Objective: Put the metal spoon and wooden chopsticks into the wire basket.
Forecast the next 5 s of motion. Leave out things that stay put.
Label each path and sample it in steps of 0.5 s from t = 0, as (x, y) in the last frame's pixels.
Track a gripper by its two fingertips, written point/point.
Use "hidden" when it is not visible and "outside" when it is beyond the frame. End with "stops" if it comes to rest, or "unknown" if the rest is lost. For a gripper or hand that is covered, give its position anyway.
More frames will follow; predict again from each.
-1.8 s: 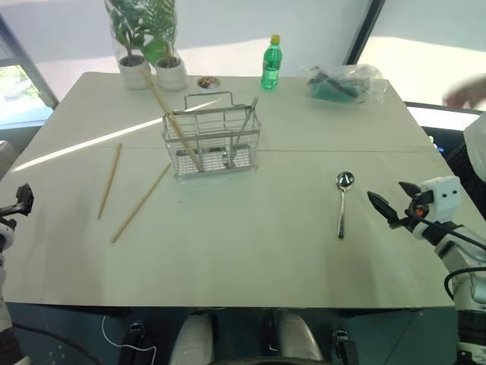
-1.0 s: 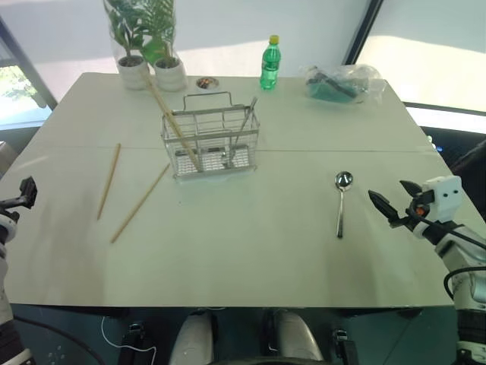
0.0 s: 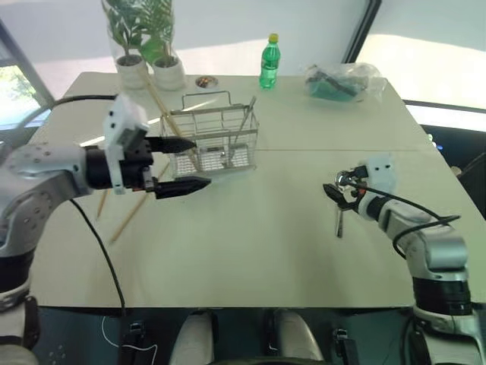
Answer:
metal spoon: (342, 204) (342, 204) (343, 190) (323, 139) (264, 67) (236, 84) (230, 119) (232, 128) (237, 128) stops
left gripper: (212, 181)/(197, 145) (222, 179)/(211, 142) (222, 181)/(212, 145) (218, 175)/(205, 141) (202, 156)/(182, 126) (197, 150)/(173, 121) (194, 145)/(168, 117) (164, 125)/(132, 104) (126, 130)/(94, 119) (111, 151)/(81, 147) (120, 164)/(96, 160)
right gripper: (323, 185)/(350, 172) (324, 200)/(342, 180) (335, 186)/(344, 176) (320, 136)/(325, 133) (262, 66)/(268, 64) (234, 81)/(239, 80) (219, 82)/(241, 79) (257, 109)/(278, 87) (279, 163)/(292, 132) (281, 201)/(292, 170) (283, 195)/(298, 166)

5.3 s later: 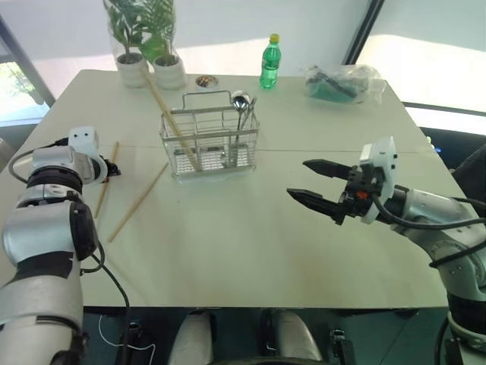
wooden chopstick: (106, 180) (100, 140) (91, 80) (95, 10) (175, 56) (173, 65) (170, 90) (167, 111) (170, 119) (176, 118) (175, 118)
left gripper: (115, 169)/(102, 166) (104, 135)/(98, 133) (96, 100)/(90, 100) outside (180, 49)/(174, 47) (178, 59)/(172, 57) (156, 56)/(138, 52) (131, 44)/(100, 36) (124, 119)/(92, 107) (155, 174)/(129, 163) (168, 172)/(144, 159)
right gripper: (286, 190)/(302, 163) (292, 187)/(308, 160) (297, 185)/(315, 158) (299, 186)/(317, 161) (301, 181)/(321, 158) (302, 178)/(323, 156) (303, 173)/(324, 151) (302, 169)/(323, 149) (299, 170)/(319, 150) (297, 174)/(317, 155) (300, 175)/(320, 157)

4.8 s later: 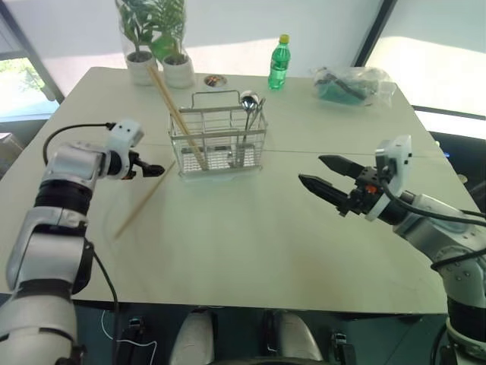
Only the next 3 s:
wooden chopstick: (144, 200) (143, 201) (125, 200) (100, 171) (97, 103) (145, 73) (172, 76)
left gripper: (165, 170)/(139, 157) (174, 175)/(151, 160) (150, 172)/(139, 166) (106, 138)/(100, 136) (86, 62)/(80, 61) (138, 20)/(133, 18) (169, 27)/(163, 26)
right gripper: (298, 176)/(318, 157) (302, 173)/(323, 157) (296, 193)/(314, 170) (293, 209)/(305, 180) (293, 214)/(304, 182) (293, 209)/(306, 178) (293, 205)/(308, 175)

